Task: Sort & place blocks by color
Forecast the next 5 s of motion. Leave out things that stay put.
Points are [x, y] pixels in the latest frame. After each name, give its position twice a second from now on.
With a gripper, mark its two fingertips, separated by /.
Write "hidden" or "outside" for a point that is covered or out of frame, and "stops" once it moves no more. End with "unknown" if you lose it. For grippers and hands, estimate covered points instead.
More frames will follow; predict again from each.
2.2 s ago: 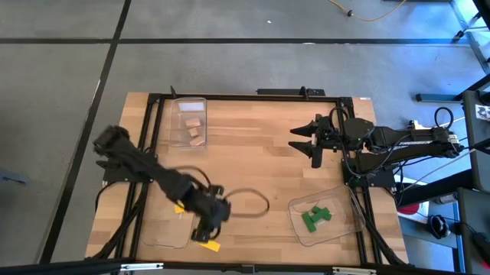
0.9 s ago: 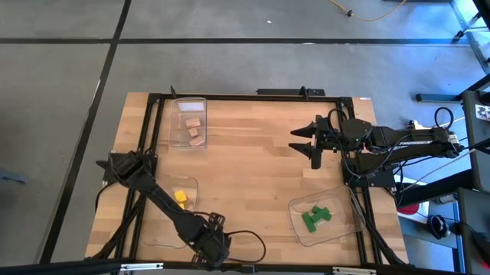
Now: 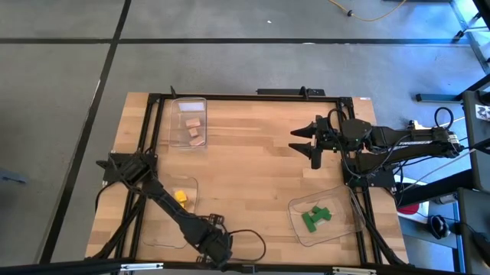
long yellow block: hidden hidden [251, 147] [243, 146] [242, 147] [237, 154] [220, 188] hidden hidden hidden hidden
robot's left gripper: [218, 236]/[216, 242] [235, 198]/[234, 204] [254, 148]/[255, 153] [246, 139]/[246, 143] [244, 139]/[243, 144] [244, 139]/[244, 144] [215, 196]/[213, 202] [179, 223]/[176, 229] [179, 224]/[176, 230] [182, 218]/[178, 227] [184, 206]/[179, 216]
robot's right gripper: [289, 145]/[291, 134] [289, 145]/[291, 134] [289, 149]/[292, 138] [279, 151]/[281, 141] [272, 153]/[273, 142] stops

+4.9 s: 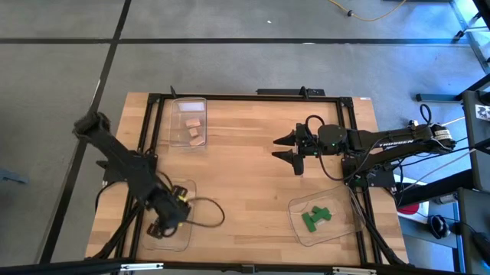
robot's left gripper: [178, 215]/[173, 225] [213, 138]/[215, 148] [232, 131]/[232, 136] [231, 136]/[231, 137] [232, 139]/[232, 139] [232, 139]/[232, 139] [232, 138]/[232, 138] [228, 131]/[228, 131] [206, 145]/[206, 145] [197, 149]/[197, 149] [197, 148]/[197, 149]
robot's right gripper: [272, 154]/[273, 143] [272, 154]/[273, 143] [273, 149]/[273, 138] [276, 146]/[277, 135] [276, 145]/[276, 137] [280, 143]/[280, 138] [288, 138]/[288, 138] [303, 138]/[303, 138] stops

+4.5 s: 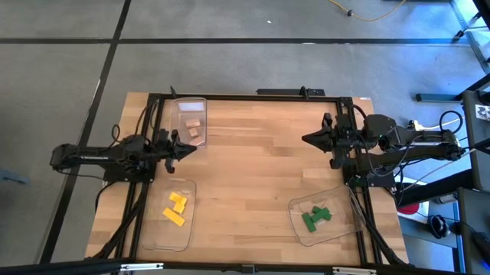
robot's right gripper: [302, 139]/[302, 139] [302, 139]/[302, 139] [309, 146]/[308, 135] [331, 149]/[328, 134] [318, 157]/[315, 145] [308, 160]/[306, 148] [307, 161]/[306, 148] stops

